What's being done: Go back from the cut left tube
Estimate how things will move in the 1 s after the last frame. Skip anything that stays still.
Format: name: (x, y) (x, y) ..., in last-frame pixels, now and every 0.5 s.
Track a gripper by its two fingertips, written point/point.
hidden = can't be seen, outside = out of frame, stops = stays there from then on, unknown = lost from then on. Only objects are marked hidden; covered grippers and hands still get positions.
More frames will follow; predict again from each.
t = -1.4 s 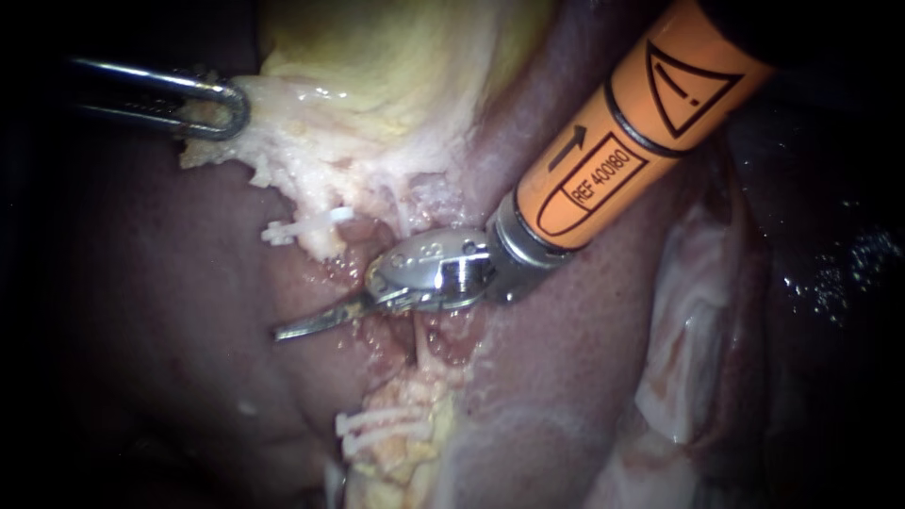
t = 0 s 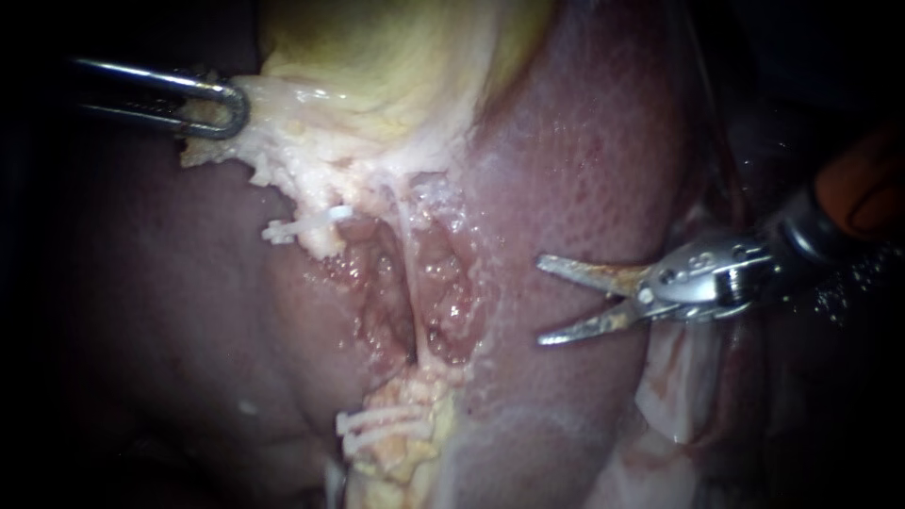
yellow gallbladder with clipped stump: (379, 88) (400, 93) (412, 98)
left gripper: (247, 109)/(243, 117) (281, 122)/(277, 130) (307, 136)/(301, 146)
right gripper: (537, 262)/(540, 341) (564, 240)/(564, 320) (564, 240)/(564, 320)

